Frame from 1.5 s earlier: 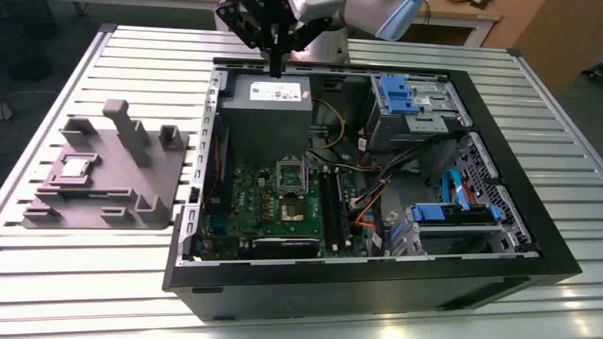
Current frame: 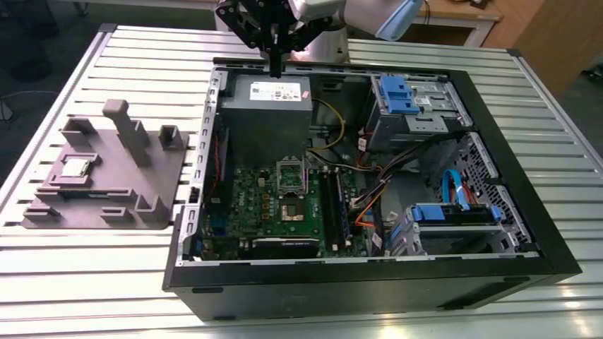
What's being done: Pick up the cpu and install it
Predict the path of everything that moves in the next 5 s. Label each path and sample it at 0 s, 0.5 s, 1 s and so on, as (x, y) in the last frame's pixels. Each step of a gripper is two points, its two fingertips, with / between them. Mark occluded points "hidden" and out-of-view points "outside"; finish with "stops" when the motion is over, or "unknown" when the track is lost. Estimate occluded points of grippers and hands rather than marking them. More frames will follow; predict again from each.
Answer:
gripper: (278, 76)/(278, 76) (278, 76)/(277, 76) (277, 76)/(277, 76) (277, 76)/(277, 76) (277, 77)/(277, 77) (271, 77)/(271, 77) (271, 77)/(271, 77) (269, 77)/(268, 77) (265, 77)/(265, 77) stops

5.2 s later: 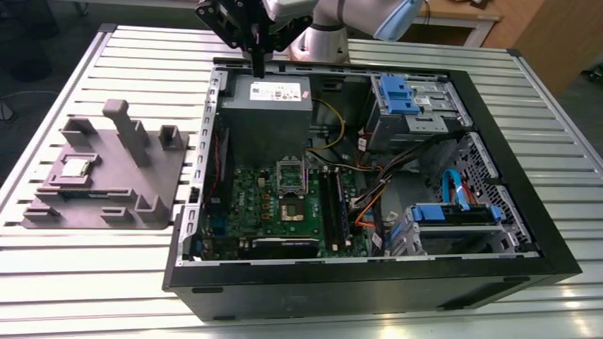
gripper: (261, 77)/(261, 77) (259, 77)/(259, 77) (256, 77)/(256, 77) (253, 77)/(253, 77) (242, 77)/(242, 77) (241, 77)/(241, 77) (240, 77)/(240, 77) (237, 77)/(237, 77) stops

